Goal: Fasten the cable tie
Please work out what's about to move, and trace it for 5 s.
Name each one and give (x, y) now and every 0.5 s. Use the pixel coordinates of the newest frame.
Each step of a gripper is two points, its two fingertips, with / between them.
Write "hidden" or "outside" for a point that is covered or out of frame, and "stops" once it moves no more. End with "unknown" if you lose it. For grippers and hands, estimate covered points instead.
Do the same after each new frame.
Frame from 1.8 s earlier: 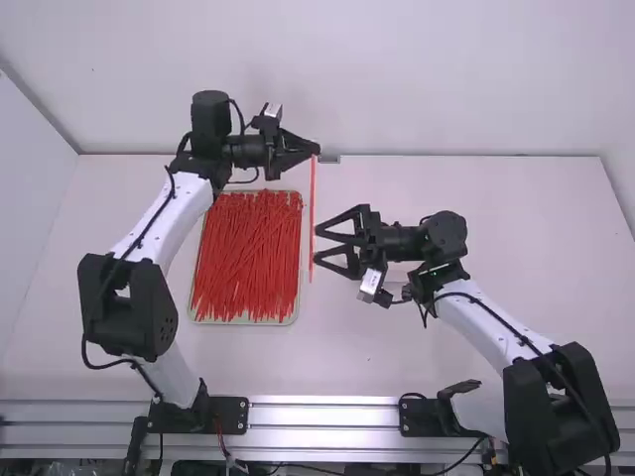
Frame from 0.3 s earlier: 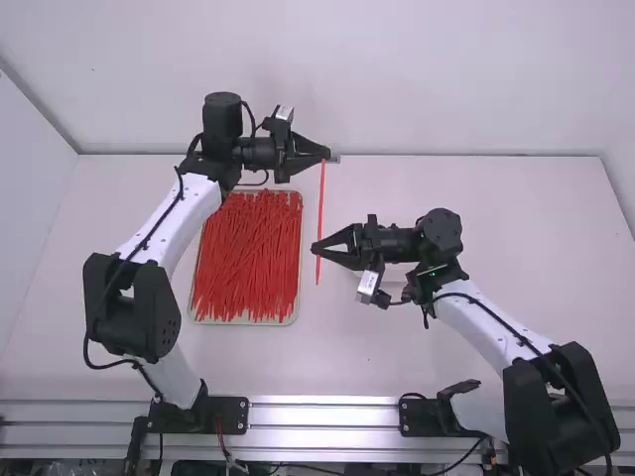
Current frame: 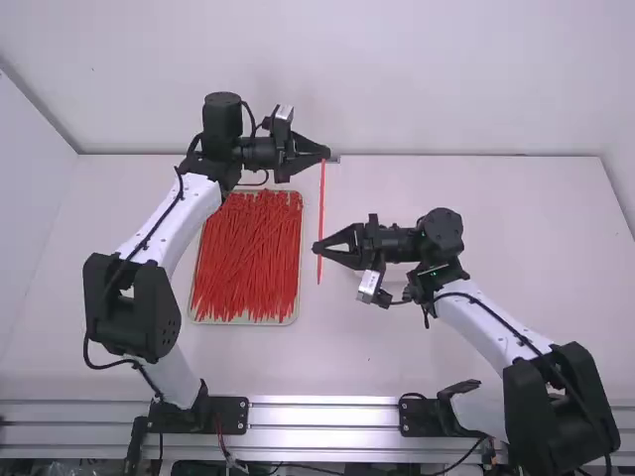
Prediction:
red cable tie: (321, 217) (321, 217) (322, 216) (326, 214) (326, 205) (324, 180) (320, 171) (320, 181) (320, 191) (319, 199) (320, 203)
robot's left gripper: (329, 152)/(329, 152) (329, 153)/(329, 153) (329, 154)/(329, 154) (330, 150)/(330, 150) (330, 150)/(330, 150) (328, 132)/(328, 132) (320, 132)/(320, 132) (322, 149)/(322, 149) (332, 163)/(332, 163) (328, 179)/(328, 179) (328, 178)/(328, 178)
robot's right gripper: (315, 248)/(315, 248) (315, 250)/(315, 250) (314, 253)/(314, 253) (324, 253)/(324, 253) (325, 244)/(325, 244) (324, 204)/(324, 204) (324, 195)/(324, 195) (312, 202)/(312, 202) (312, 212)/(312, 212) (311, 217)/(311, 217) (314, 217)/(314, 217)

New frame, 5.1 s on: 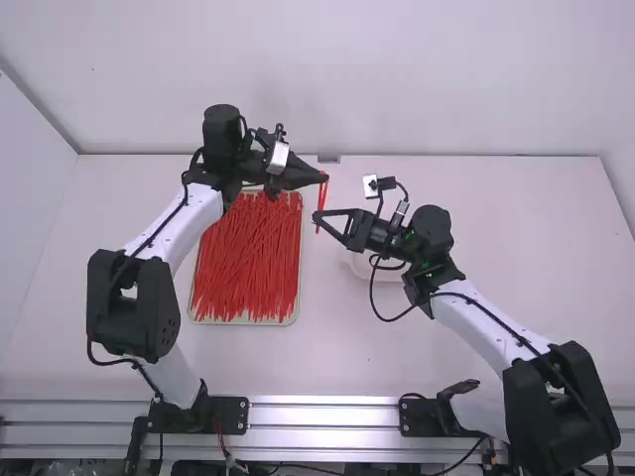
red cable tie: (321, 202) (323, 204) (324, 205) (325, 204) (326, 203) (329, 203) (334, 203) (338, 204) (335, 204) (339, 210) (347, 217)
robot's left gripper: (328, 178)/(328, 178) (333, 182)/(333, 182) (335, 183)/(335, 183) (335, 183)/(335, 183) (335, 185)/(335, 185) (338, 192)/(338, 192) (343, 193)/(343, 193) (348, 197)/(348, 197) (344, 195)/(344, 195) (346, 202)/(346, 202) (358, 211)/(358, 211)
robot's right gripper: (315, 216)/(315, 216) (315, 215)/(315, 215) (317, 215)/(317, 215) (318, 212)/(318, 212) (319, 208)/(319, 208) (325, 203)/(325, 203) (330, 202)/(330, 202) (337, 199)/(337, 199) (343, 197)/(343, 197) (347, 191)/(350, 191) (352, 187)/(356, 187)

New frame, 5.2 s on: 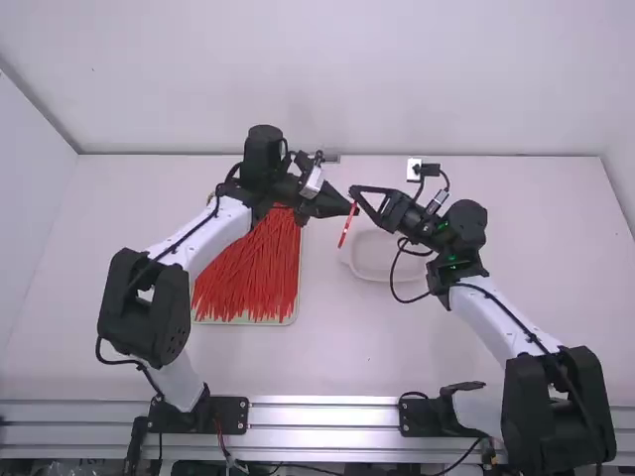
red cable tie: (349, 219) (350, 221) (351, 222) (355, 222) (363, 220) (370, 218) (370, 217) (358, 208) (345, 176) (349, 171) (355, 171)
robot's left gripper: (359, 212)/(359, 212) (358, 214)/(358, 214) (359, 219)/(359, 219) (357, 226)/(357, 226) (356, 230)/(356, 230) (354, 238)/(354, 238) (353, 242)/(353, 242) (346, 235)/(346, 235) (332, 206)/(332, 206) (333, 201)/(333, 201) (344, 205)/(344, 205)
robot's right gripper: (352, 189)/(354, 189) (352, 189)/(352, 189) (358, 193)/(358, 193) (373, 188)/(373, 188) (390, 183)/(390, 183) (408, 178)/(408, 178) (416, 176)/(416, 176) (431, 167)/(432, 164) (402, 181)/(404, 175) (362, 187)/(370, 178) (339, 192)/(349, 179)

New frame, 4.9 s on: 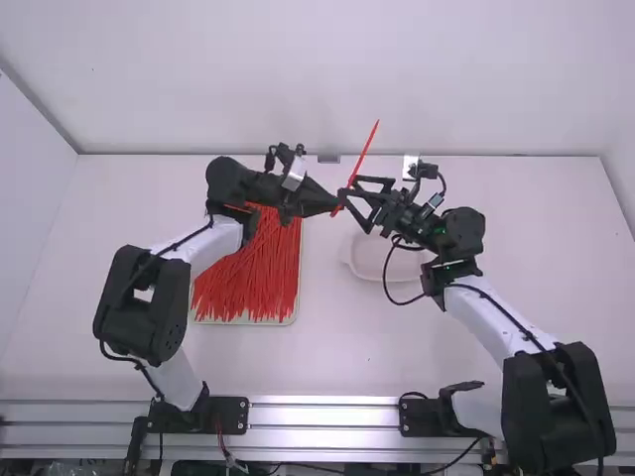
red cable tie: (355, 172) (355, 170) (359, 164) (369, 165) (380, 166) (390, 167) (387, 179) (399, 198) (395, 206) stops
robot's left gripper: (344, 206)/(344, 206) (344, 205)/(344, 205) (344, 205)/(344, 205) (346, 195)/(341, 214) (346, 176)/(338, 217) (315, 179)/(314, 200) (308, 210)/(311, 223) (304, 228)/(309, 243) stops
robot's right gripper: (341, 191)/(351, 179) (339, 190)/(345, 182) (342, 186)/(342, 186) (346, 188)/(346, 188) (362, 190)/(362, 190) (373, 194)/(373, 194) (373, 206)/(373, 206) (386, 221)/(386, 221) (386, 230)/(386, 230) stops

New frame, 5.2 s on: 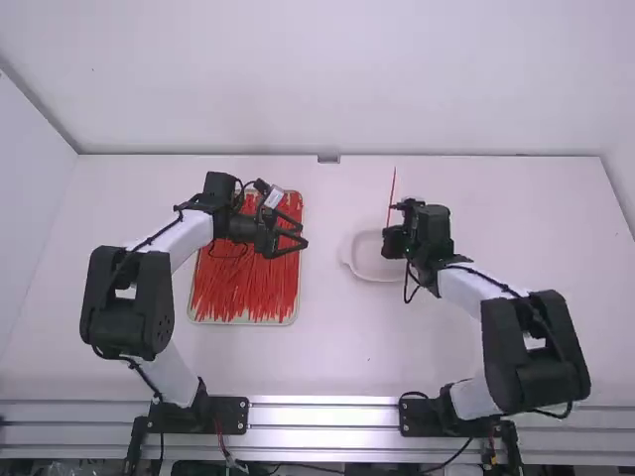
red cable tie: (390, 210) (384, 217) (379, 226) (377, 240) stops
robot's left gripper: (303, 227)/(307, 244) (303, 227)/(307, 244) (303, 227)/(307, 244) (303, 227)/(307, 244) (302, 227)/(307, 243) (302, 226)/(307, 243) (302, 224)/(307, 242) (285, 211)/(298, 230) (259, 213)/(285, 229) (235, 218)/(270, 225) (234, 219)/(269, 225)
robot's right gripper: (384, 231)/(384, 231) (383, 240)/(383, 240) (378, 245)/(378, 245) (364, 245)/(398, 246) (364, 244)/(398, 245) (364, 243)/(399, 244) (373, 236)/(411, 237) (378, 242)/(418, 242) (381, 248)/(422, 248) stops

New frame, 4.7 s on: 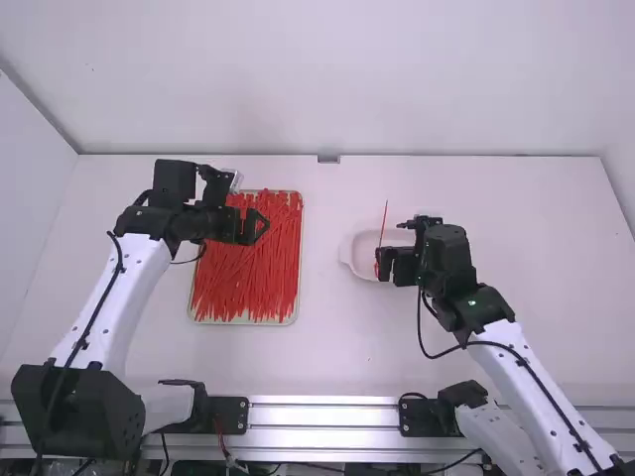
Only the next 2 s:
robot's left gripper: (234, 219)/(269, 225) (233, 217)/(268, 223) (220, 215)/(250, 220) (198, 220)/(217, 221) (203, 251)/(207, 251)
robot's right gripper: (378, 251)/(420, 249) (382, 248)/(424, 247) (426, 241)/(460, 241) (442, 271)/(460, 271) (449, 276)/(454, 276)

